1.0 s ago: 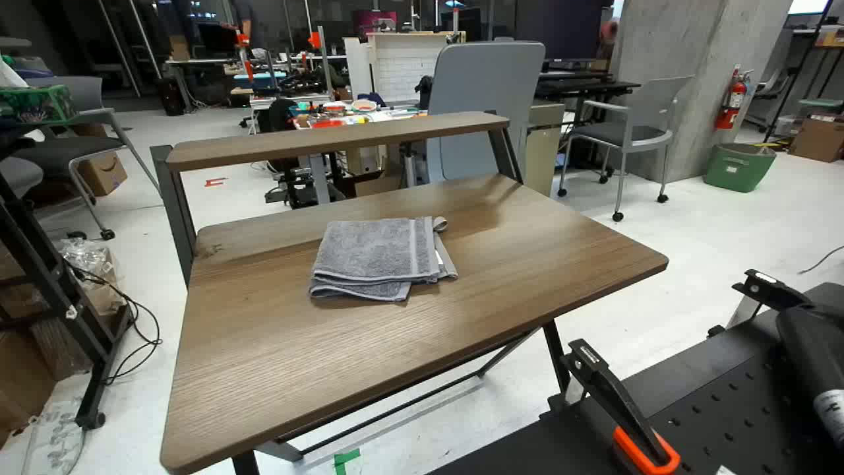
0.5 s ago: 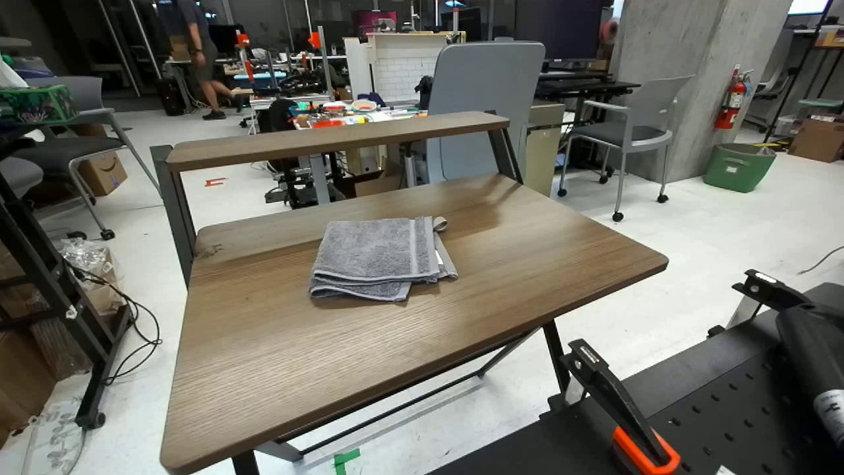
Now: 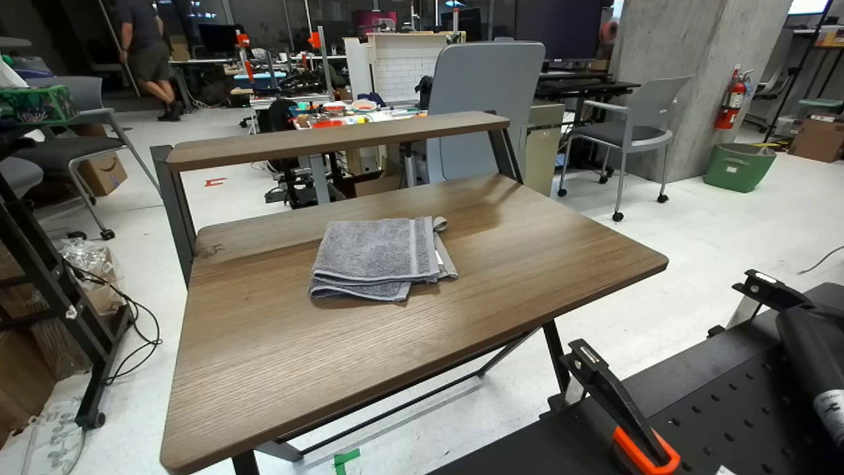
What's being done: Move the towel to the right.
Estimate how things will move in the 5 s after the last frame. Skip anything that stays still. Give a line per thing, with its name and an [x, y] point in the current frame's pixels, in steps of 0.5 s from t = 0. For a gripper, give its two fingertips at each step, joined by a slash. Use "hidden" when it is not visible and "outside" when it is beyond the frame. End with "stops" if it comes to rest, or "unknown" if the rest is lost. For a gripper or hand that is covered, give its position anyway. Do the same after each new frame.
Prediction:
gripper: outside outside outside outside outside outside outside outside outside outside [581, 30]/[511, 3]

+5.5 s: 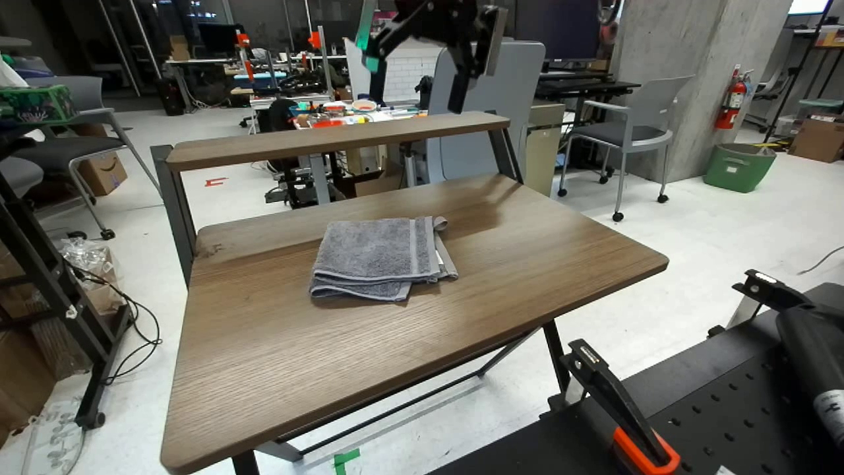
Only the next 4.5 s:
folded gray towel: [381, 259] [381, 259] [381, 259] [381, 259] [383, 257] [409, 247] [470, 234] [523, 226] [547, 224] [547, 224]
gripper: [454, 110]/[382, 100] [428, 175]/[365, 180] [429, 180]/[368, 185] [429, 217]/[369, 228] [412, 252]/[354, 266] [435, 247]/[382, 260] [501, 248]/[452, 259] [557, 241]/[507, 246] [577, 225]/[525, 230] unknown

